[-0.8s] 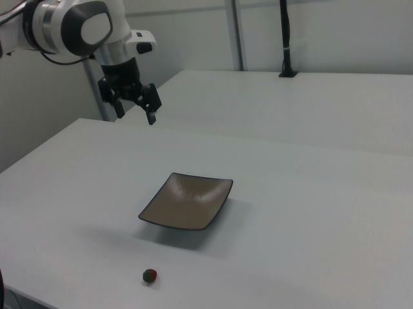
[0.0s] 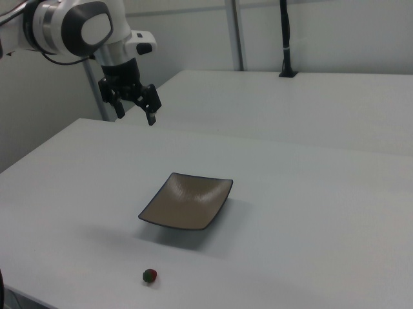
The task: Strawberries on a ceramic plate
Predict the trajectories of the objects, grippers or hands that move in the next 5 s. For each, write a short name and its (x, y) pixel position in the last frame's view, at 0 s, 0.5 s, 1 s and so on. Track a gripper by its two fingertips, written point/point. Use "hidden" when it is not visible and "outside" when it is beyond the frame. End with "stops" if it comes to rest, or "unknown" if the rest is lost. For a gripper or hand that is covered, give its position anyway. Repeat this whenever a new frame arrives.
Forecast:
small red strawberry: (150, 276) (150, 276) (150, 276) (150, 276) (150, 276) (150, 276) (150, 276) (152, 276) (154, 275) (155, 269) (156, 252)
gripper: (152, 124)/(124, 118) (152, 134)/(124, 128) (147, 155)/(114, 151) (141, 185)/(105, 183) (153, 218)/(116, 218) (164, 246)/(131, 248) (169, 267)/(141, 268) (161, 271)/(150, 271) (161, 270)/(151, 270) (161, 270)/(152, 270) (160, 265)/(151, 265)

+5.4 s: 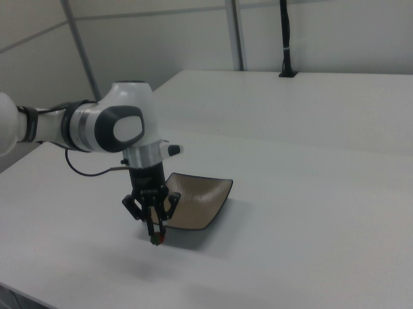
small red strawberry: (157, 238) (168, 215) (178, 198) (181, 199) (184, 199) (186, 200) (184, 205) (182, 211) stops
gripper: (163, 234)/(154, 234) (170, 209)/(161, 210) (185, 189)/(176, 191) (191, 187)/(184, 189) (191, 193)/(184, 196) (189, 196)/(182, 199) (189, 199)/(181, 202) (193, 202)/(176, 208) (194, 193)/(167, 200) (182, 164)/(153, 168) (158, 134)/(128, 131)

